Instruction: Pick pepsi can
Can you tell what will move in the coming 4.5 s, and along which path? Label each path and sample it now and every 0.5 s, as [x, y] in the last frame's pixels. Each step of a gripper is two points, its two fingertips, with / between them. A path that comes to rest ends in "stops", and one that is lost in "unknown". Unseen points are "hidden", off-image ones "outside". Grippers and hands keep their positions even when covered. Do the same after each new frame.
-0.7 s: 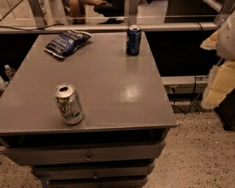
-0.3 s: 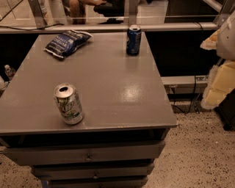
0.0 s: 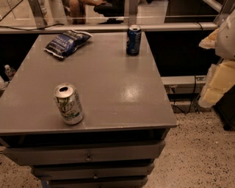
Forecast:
robot gripper: [203, 103]/[200, 45] [183, 92]/[186, 42] [168, 80]/[176, 39] [155, 66]/[168, 36] [145, 56]/[160, 35] [136, 52]/[150, 35] [128, 48]/[139, 35] [124, 44]/[132, 35] [127, 44]/[131, 38] [127, 44]/[131, 38]

